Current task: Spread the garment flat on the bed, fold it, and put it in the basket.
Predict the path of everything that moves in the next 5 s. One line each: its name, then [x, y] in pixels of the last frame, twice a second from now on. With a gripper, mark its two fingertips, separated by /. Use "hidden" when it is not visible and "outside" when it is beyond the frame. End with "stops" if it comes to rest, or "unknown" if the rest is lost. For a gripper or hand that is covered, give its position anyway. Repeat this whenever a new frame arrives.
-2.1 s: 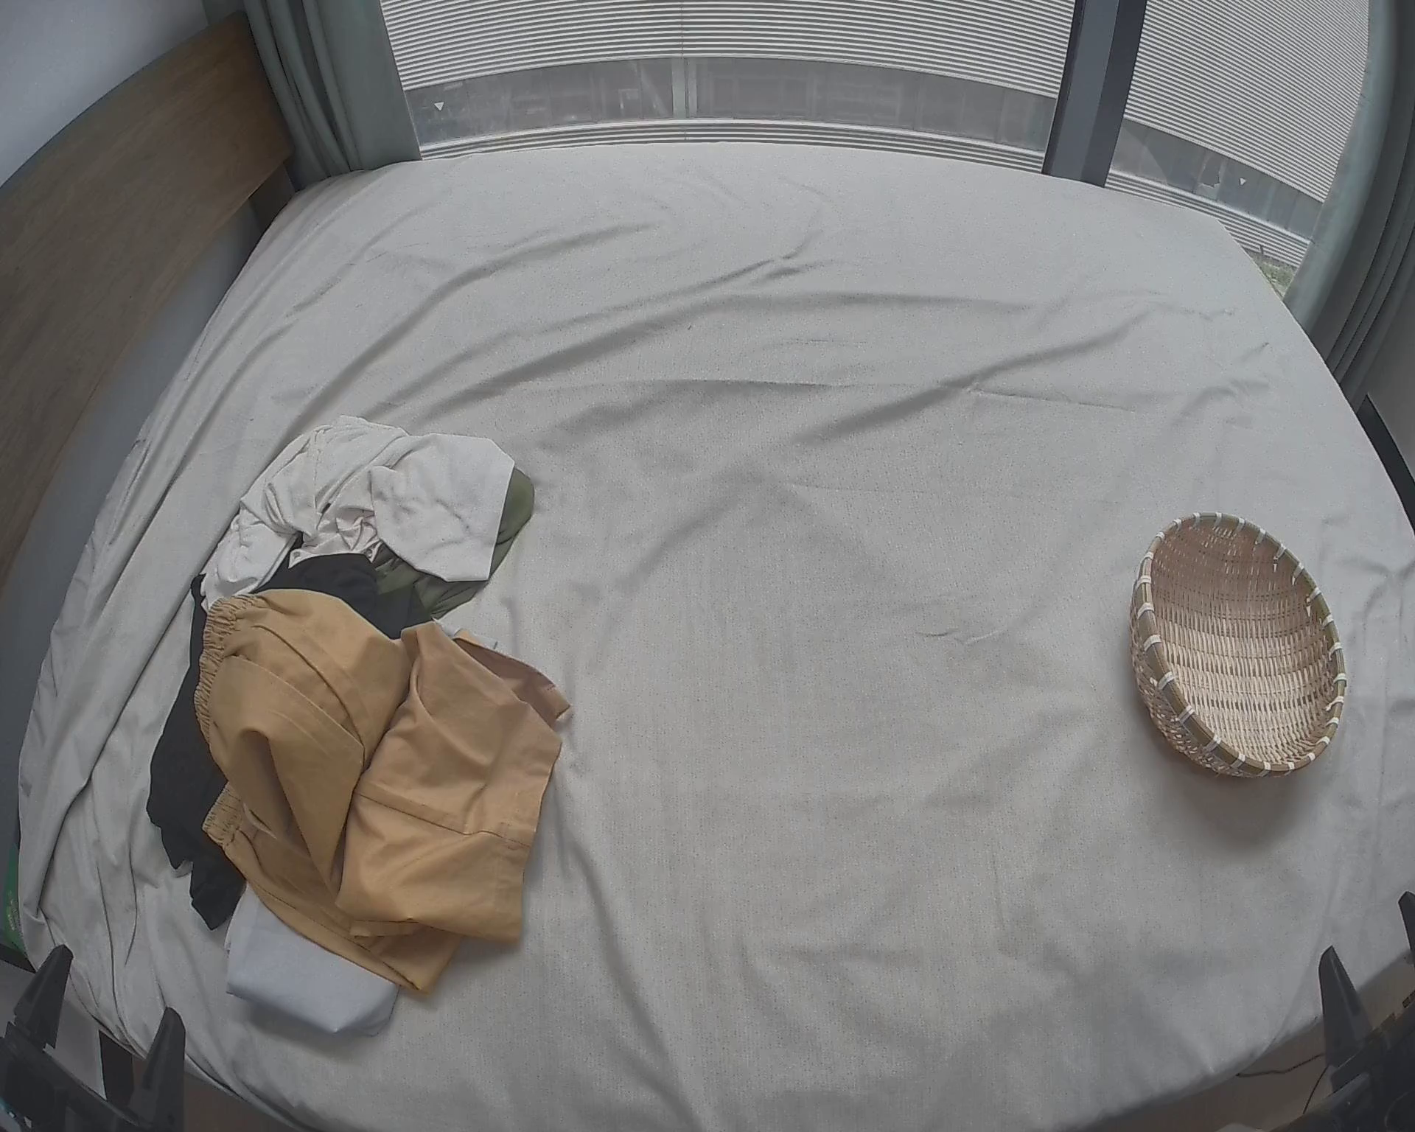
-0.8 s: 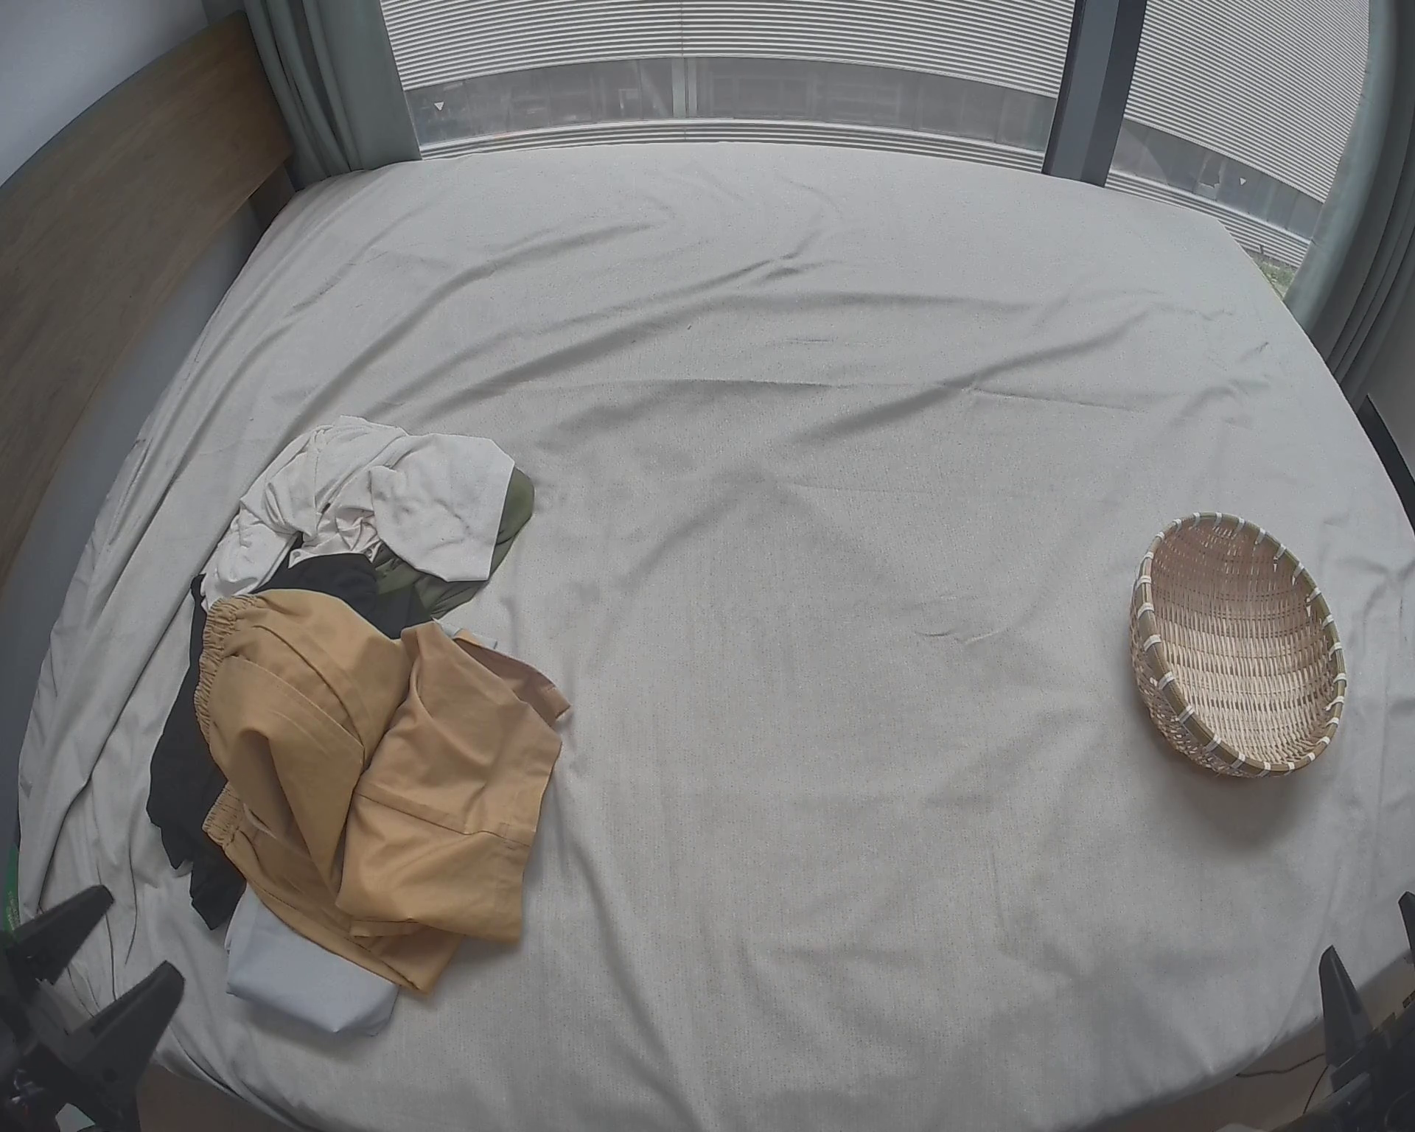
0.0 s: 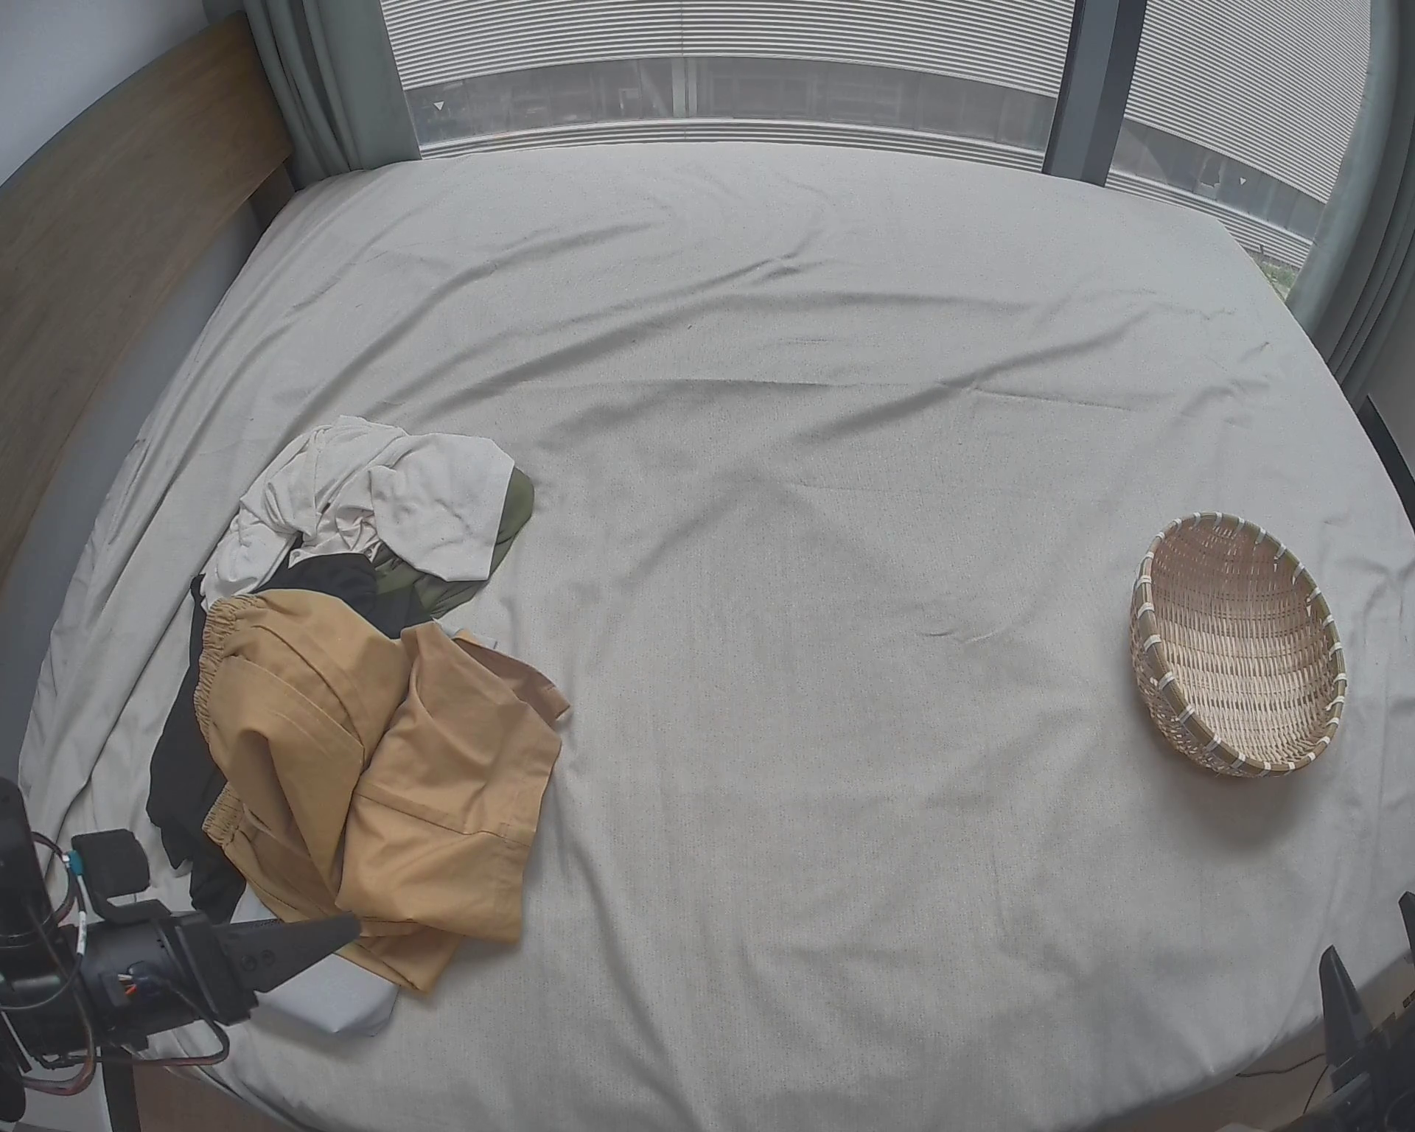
tan shorts: [376, 778] [376, 778] [376, 778] [376, 778] [376, 778] [377, 779] [387, 783] [465, 803] [594, 836] [668, 860] [698, 878]
robot's left gripper: [288, 920]/[358, 917] [351, 930]/[428, 917] [378, 971]/[456, 957] [394, 983]/[473, 968] [406, 947]/[480, 921] [425, 922]/[503, 898] [483, 919]/[487, 918] [633, 871]/[637, 870] [804, 880]/[809, 880] [914, 906]/[919, 906] [883, 933]/[965, 941]

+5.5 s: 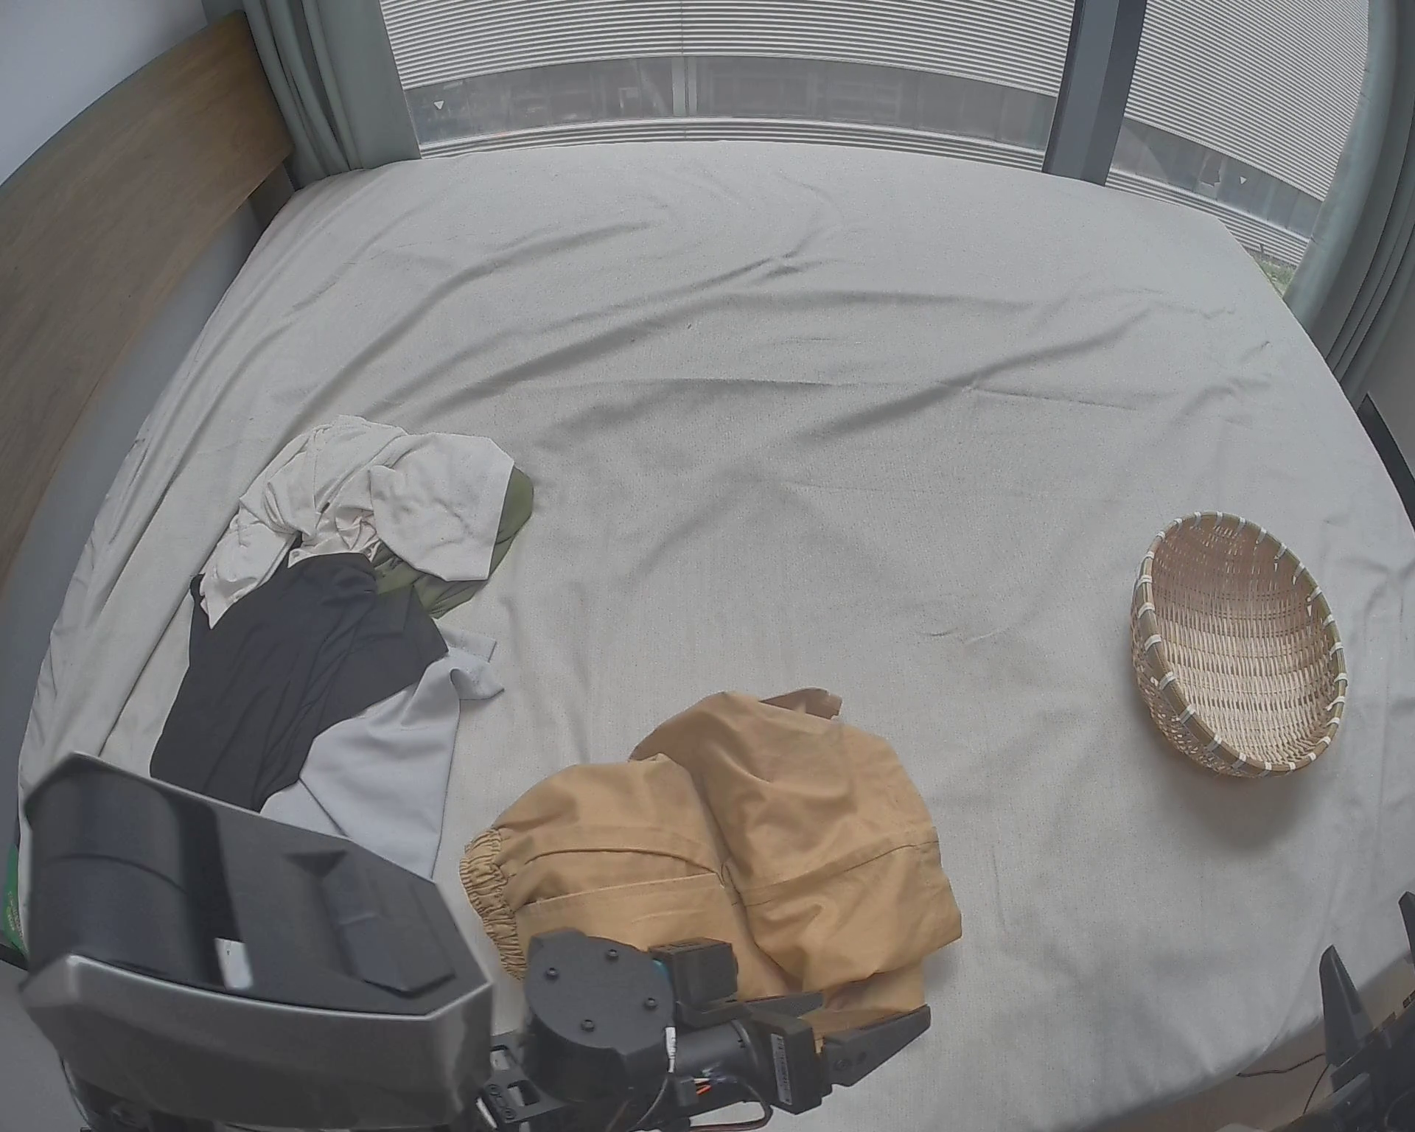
robot's left gripper: [815, 994]/[921, 1014] [664, 918]/[773, 934] [444, 871]/[530, 852] [451, 890]/[541, 865] [517, 836]/[606, 804] [578, 815]/[672, 789] [610, 870]/[714, 866] [601, 808]/[701, 790] [642, 789]/[648, 788] [609, 829]/[714, 817] [622, 864]/[668, 862]

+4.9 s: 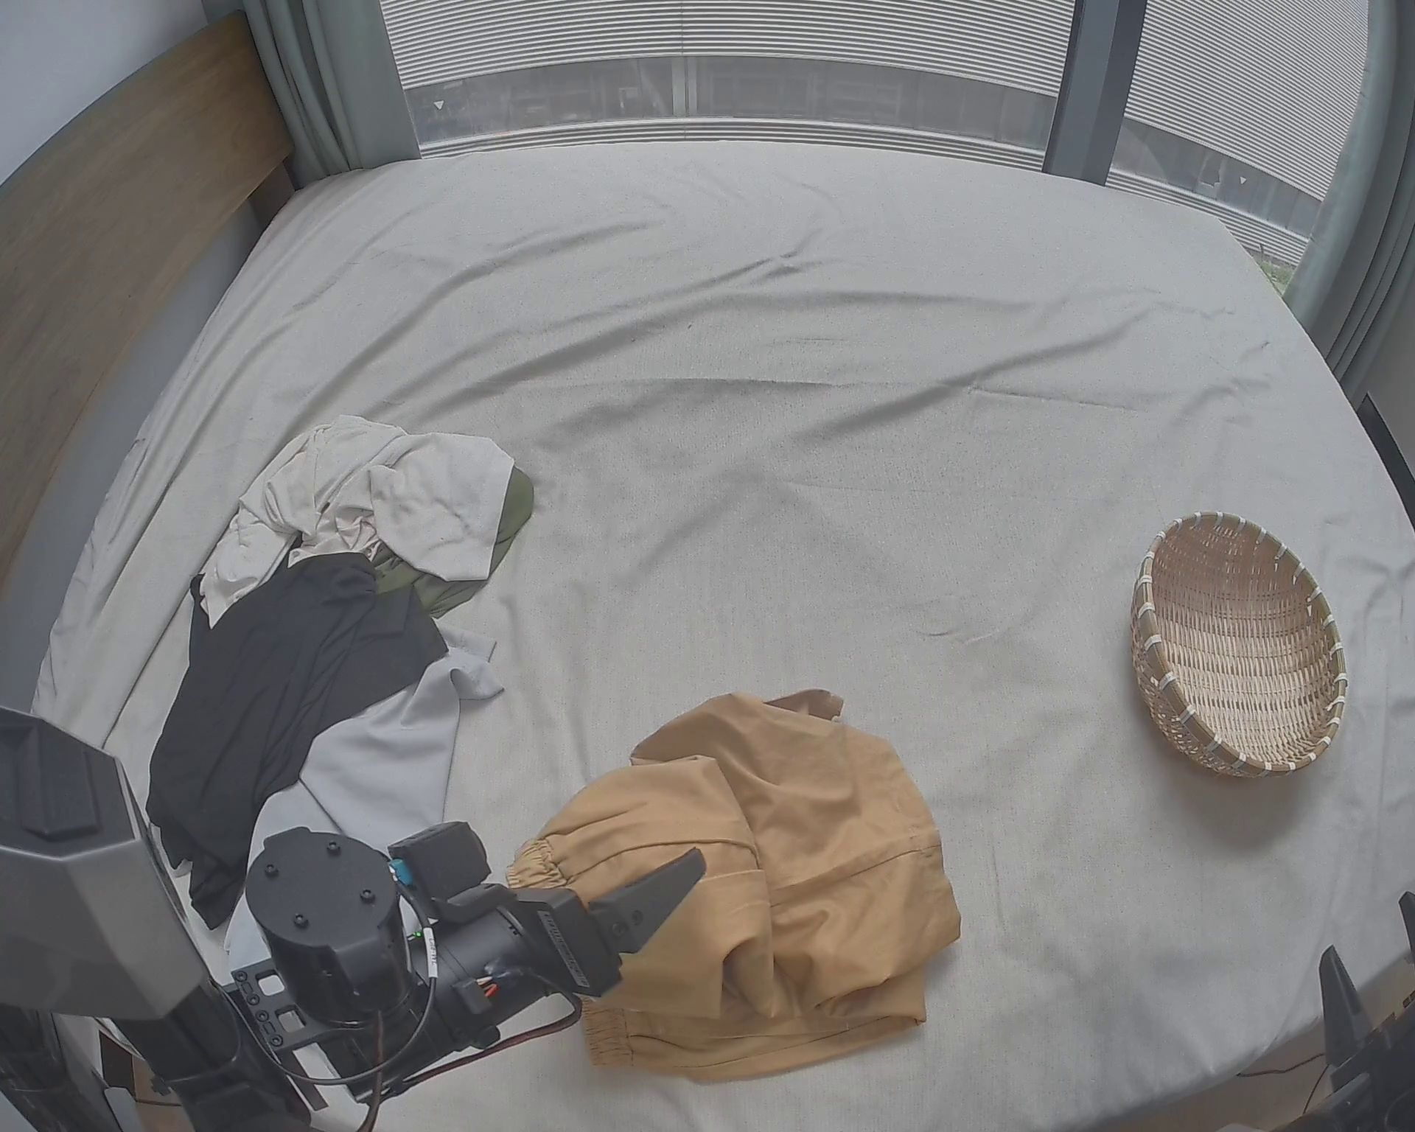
tan shorts: [738, 891] [735, 877] [731, 863] [727, 851] stops
robot's left gripper: [605, 865]/[692, 860] [640, 785]/[646, 784] [607, 630]/[612, 630] [599, 659]/[605, 660] [605, 630]/[611, 630] [611, 637]/[616, 637] [584, 632]/[589, 632] [587, 642]/[592, 643] [589, 645]/[595, 646] stops
robot's right gripper: [1336, 942]/[1408, 892] [1336, 942]/[1408, 892] [1336, 943]/[1408, 892] [1382, 904]/outside [1398, 789]/[1402, 781] [1215, 736]/[1246, 754] [1038, 776]/[1093, 801] [962, 814]/[1026, 835] [897, 822]/[961, 845] [859, 790]/[916, 826] [884, 781]/[934, 818]

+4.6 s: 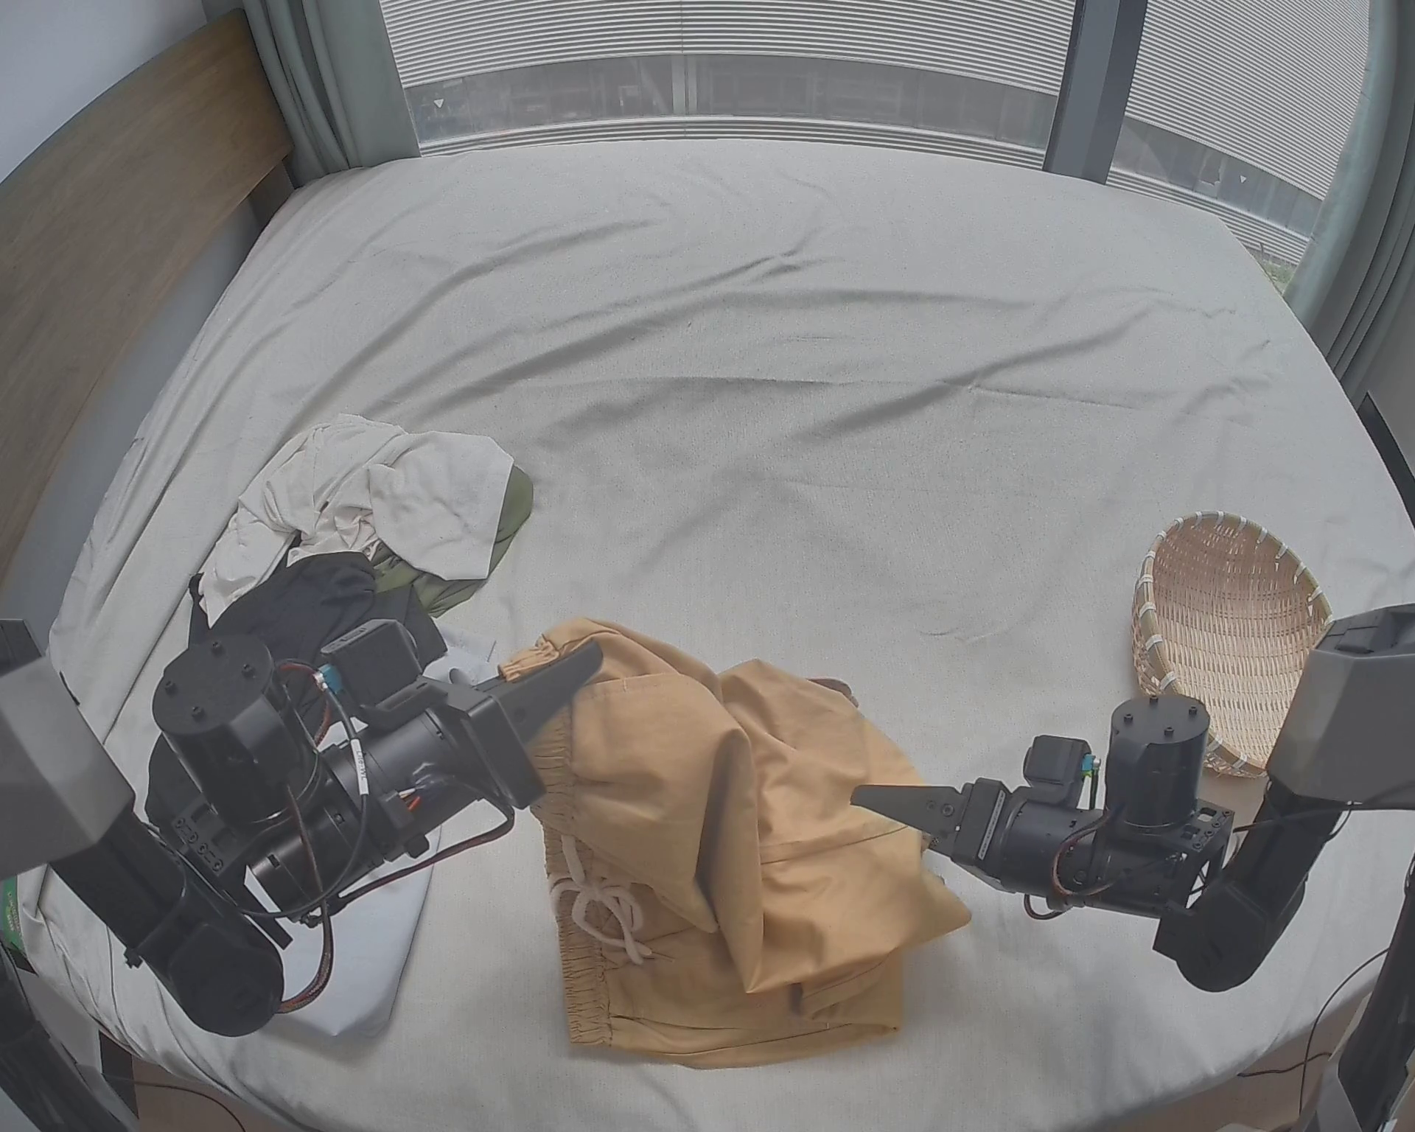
tan shorts: [725, 847] [732, 847] [734, 847] [732, 847] [730, 847] [734, 847] [734, 847] [734, 847] [736, 846] [753, 823] [789, 765]
robot's left gripper: [589, 650]/[595, 650] [591, 656]/[596, 657] [592, 656]/[597, 657] [591, 655]/[596, 656] [589, 656]/[594, 657] [591, 658]/[596, 659] [591, 661]/[596, 661] [590, 662]/[595, 662] [590, 663]/[595, 663] [589, 635]/[594, 636] [580, 553]/[585, 554]
robot's right gripper: [858, 789]/[913, 825] [890, 771]/[938, 808] [908, 755]/[947, 793] [889, 786]/[929, 819] [884, 789]/[914, 817] [948, 780]/[957, 808] [919, 790]/[925, 813] [882, 794]/[892, 815] [861, 803]/[868, 812] [930, 768]/[930, 769] [1162, 654]/[1161, 655]

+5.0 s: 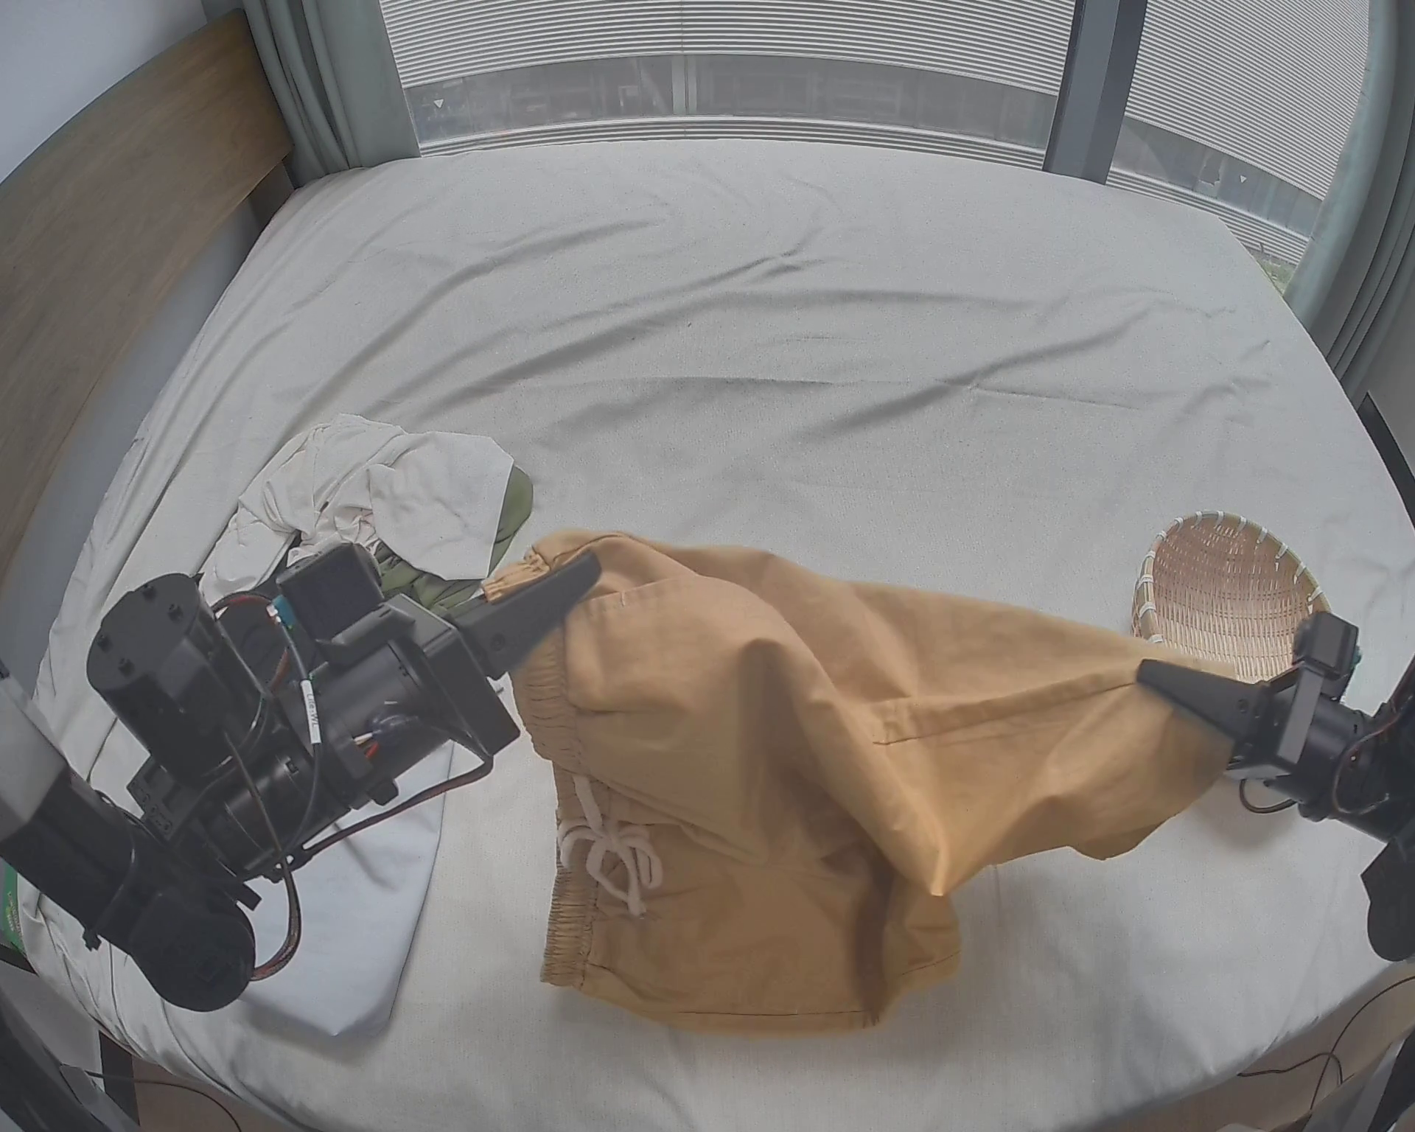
tan shorts: [789, 765] [794, 732] [787, 736] [786, 705] [781, 681] [770, 675] [747, 715] [745, 728] stops
robot's left gripper: [580, 553]/[585, 554] [466, 546]/[470, 547] [452, 551]/[456, 551] [469, 472]/[473, 470] [496, 452]/[500, 450] [505, 439]/[509, 437] [481, 490]/[546, 454] [455, 545]/[525, 505] [413, 630]/[489, 602] [443, 768]/[528, 773] [446, 785]/[533, 792]
robot's right gripper: [1162, 654]/[1161, 655] [1232, 614]/[1230, 615] [1217, 581]/[1216, 582] [1177, 491]/[1177, 493] [1137, 448]/[1137, 450] [1107, 418]/[1107, 419] [1090, 413]/[1098, 455] [1070, 561]/[1092, 580] [1040, 639]/[1087, 645] [951, 775]/[1012, 766] [920, 831]/[973, 821]

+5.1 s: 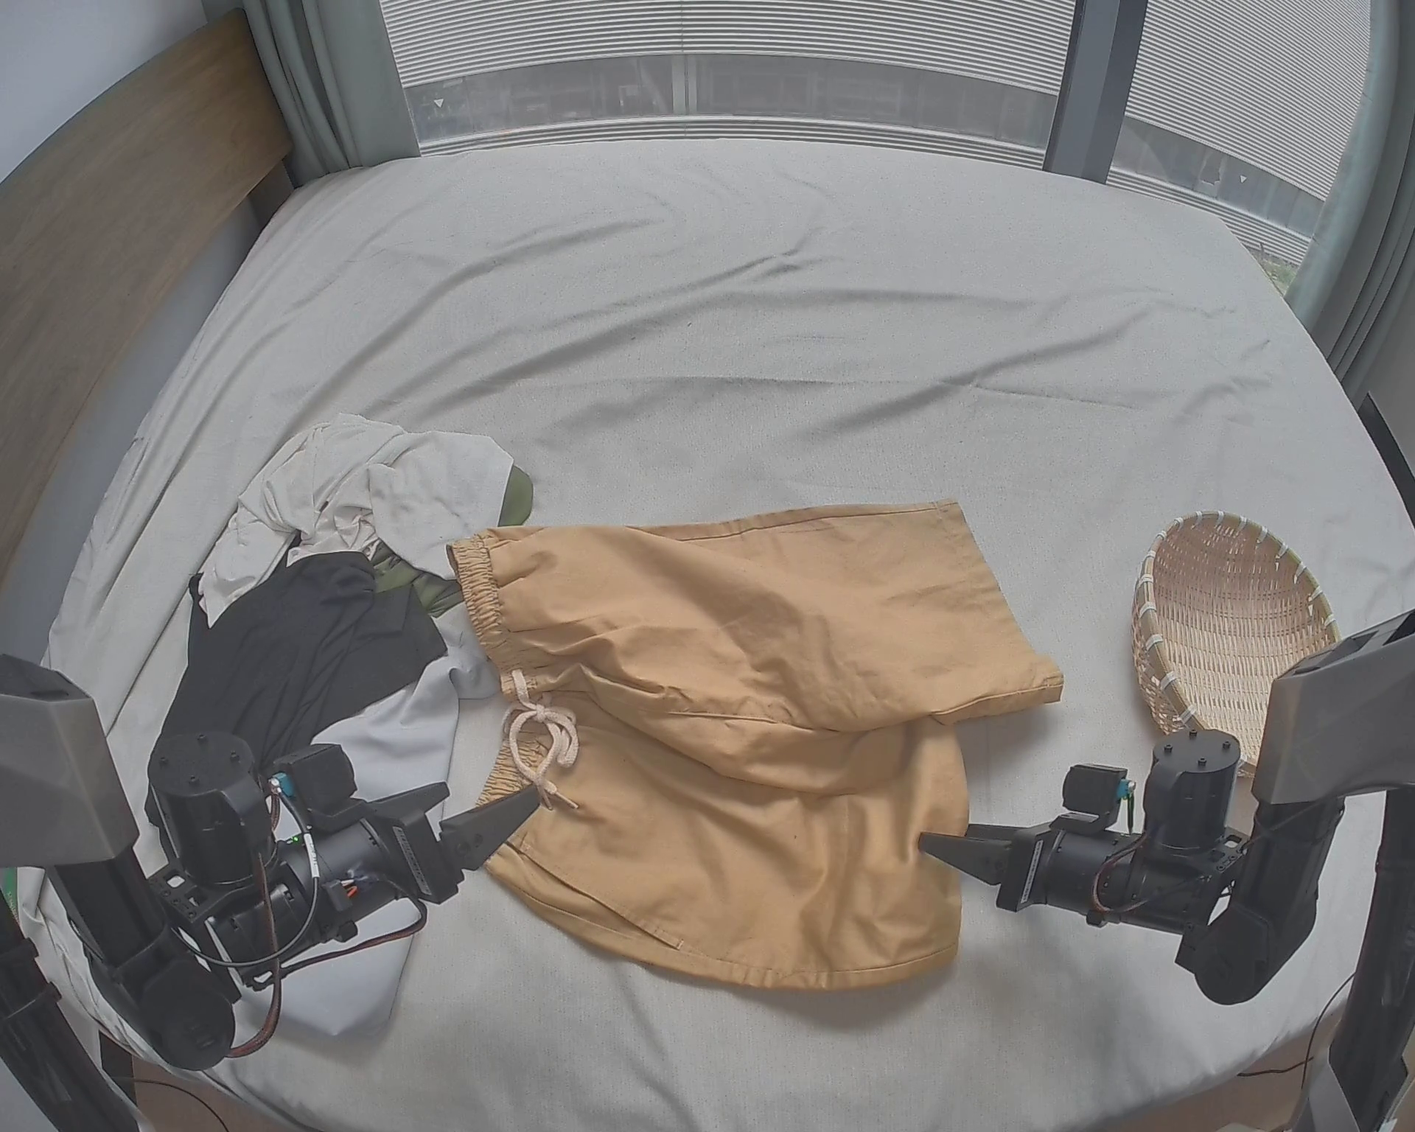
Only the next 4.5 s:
robot's right gripper: [928, 833]/[959, 827] [958, 877]/[960, 876] [919, 856]/[922, 855] [822, 812]/[824, 811] [750, 797]/[815, 777] [941, 755]/[1002, 746] [944, 785]/[1011, 767] [910, 761]/[962, 746] [919, 749]/[924, 748] [1008, 776]/[1012, 775]

